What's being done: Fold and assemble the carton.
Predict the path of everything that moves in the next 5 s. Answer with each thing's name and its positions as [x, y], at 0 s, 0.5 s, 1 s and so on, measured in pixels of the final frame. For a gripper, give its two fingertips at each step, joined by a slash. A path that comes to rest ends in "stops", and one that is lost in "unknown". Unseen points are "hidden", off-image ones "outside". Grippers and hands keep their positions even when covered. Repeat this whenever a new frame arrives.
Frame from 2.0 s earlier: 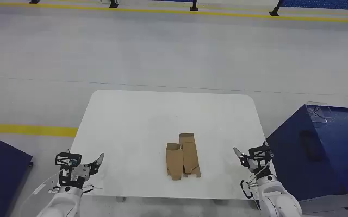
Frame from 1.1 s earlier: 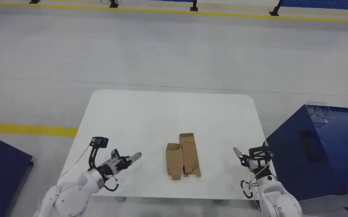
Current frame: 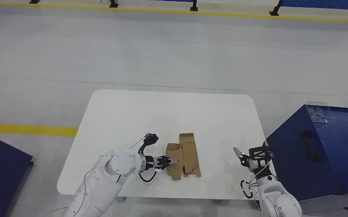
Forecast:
brown cardboard carton: [184, 158] [186, 157] [187, 155] [180, 154] [180, 151] [184, 155] [188, 158] [191, 161] [193, 148] [191, 143] [187, 144]
robot's left gripper: [165, 163]/[179, 160] [174, 159]/[176, 158] [174, 151]/[174, 151] [164, 156]/[164, 156] [161, 152]/[161, 152] [171, 158]/[170, 158] [172, 159]/[172, 159] [148, 147]/[138, 134] [141, 145]/[133, 131] stops
robot's right gripper: [232, 149]/[264, 143] [232, 149]/[264, 143] [232, 149]/[264, 143] [232, 149]/[264, 143] [221, 135]/[226, 142] [205, 141]/[200, 157] [197, 151]/[197, 152] [199, 152]/[199, 152] [210, 134]/[210, 134] [202, 145]/[201, 145] [206, 132]/[206, 132]

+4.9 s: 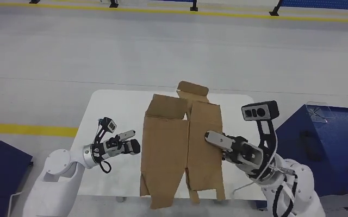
brown cardboard carton: [183, 147] [203, 130] [207, 122] [201, 121] [196, 122] [244, 108] [249, 116] [202, 145] [176, 149] [165, 141] [170, 139]
robot's right gripper: [204, 135]/[204, 135] [202, 136]/[202, 137] [195, 128]/[195, 129] [224, 116]/[223, 116] [213, 119]/[213, 119] [256, 107]/[256, 107] [221, 167]/[222, 166] [185, 180]/[185, 180] [205, 131]/[205, 130] [182, 143]/[182, 143] [182, 143]/[182, 142]

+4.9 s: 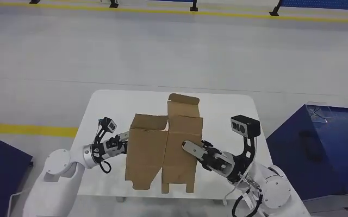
brown cardboard carton: [165, 145] [191, 115] [229, 86] [200, 125] [177, 147] [168, 151] [165, 153] [164, 157] [165, 160] [166, 158] [174, 147]
robot's left gripper: [141, 145]/[133, 131] [141, 145]/[133, 131] [141, 145]/[133, 131] [137, 138]/[124, 121] [152, 153]/[142, 137] [160, 155]/[156, 145] [152, 144]/[152, 144] [156, 156]/[155, 156] [156, 156]/[156, 156] [156, 158]/[150, 157] [151, 152]/[139, 152]
robot's right gripper: [182, 144]/[181, 143] [198, 122]/[198, 122] [218, 104]/[218, 105] [206, 124]/[206, 124] [188, 140]/[188, 140] [176, 146]/[176, 146] [181, 139]/[180, 148] [202, 117]/[181, 148] [184, 132]/[183, 134] [184, 133]/[184, 133] [190, 127]/[189, 127]

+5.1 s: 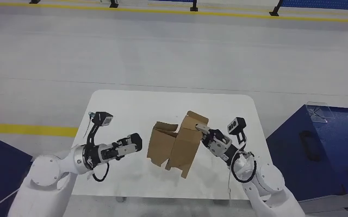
brown cardboard carton: [176, 145] [186, 141] [192, 141] [196, 145] [196, 145] [197, 135] [200, 128] [202, 125] [201, 130] [202, 130] [200, 133]
robot's left gripper: [143, 140]/[134, 148] [161, 128]/[176, 167] [177, 138]/[190, 181] [193, 154]/[202, 202] [189, 149]/[200, 194] [172, 135]/[188, 176] [166, 124]/[186, 166] [148, 114]/[180, 146] [154, 112]/[188, 143] [168, 109]/[198, 140] [176, 113]/[199, 137]
robot's right gripper: [195, 124]/[195, 124] [202, 125]/[201, 125] [204, 121]/[204, 121] [195, 128]/[195, 128] [194, 129]/[193, 130] [209, 115]/[209, 115] [211, 113]/[211, 113] [210, 110]/[209, 111] [204, 117]/[204, 117] [201, 119]/[200, 119] [200, 120]/[199, 120]

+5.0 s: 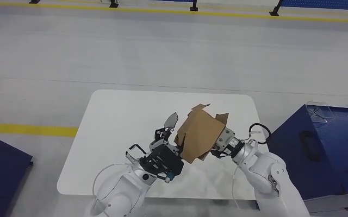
brown cardboard carton: [200, 133] [194, 130] [189, 126] [187, 125] [190, 129] [202, 144] [209, 154] [212, 160] [210, 156] [222, 133] [221, 138]
robot's left gripper: [176, 113]/[199, 137] [185, 121]/[185, 121] [178, 120]/[178, 121] [176, 120]/[176, 120] [174, 125]/[174, 125] [192, 151]/[192, 151] [195, 157]/[195, 157] [198, 166]/[198, 166] [190, 162]/[195, 147] [177, 152]/[175, 131] [184, 153]/[194, 136]
robot's right gripper: [200, 120]/[199, 120] [201, 118]/[198, 120] [235, 102]/[207, 122] [261, 90]/[229, 115] [302, 81]/[249, 104] [275, 117]/[231, 131] [257, 130]/[217, 148] [221, 143]/[214, 149] [217, 143]/[217, 144] [232, 126]/[232, 126] [231, 135]/[230, 135]

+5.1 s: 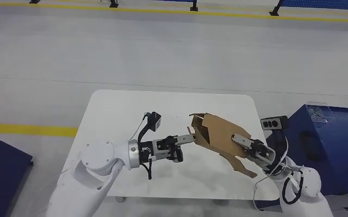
brown cardboard carton: [221, 139] [215, 141] [213, 147] [215, 141] [219, 146] [216, 154] [214, 155] [217, 145] [212, 153] [209, 156] [212, 152]
robot's left gripper: [185, 153]/[194, 136] [186, 155]/[196, 141] [191, 160]/[206, 146] [179, 144]/[176, 128] [172, 156]/[177, 142] [179, 159]/[189, 147] [182, 163]/[197, 149] [174, 152]/[183, 136] [179, 153]/[194, 140] [181, 159]/[200, 145] [174, 146]/[184, 133]
robot's right gripper: [231, 136]/[231, 136] [223, 139]/[223, 139] [221, 143]/[220, 143] [225, 133]/[224, 134] [228, 132]/[228, 133] [224, 140]/[224, 140] [220, 143]/[220, 143] [226, 139]/[225, 139] [219, 148]/[218, 148] [217, 153]/[216, 153] [218, 139]/[217, 139]

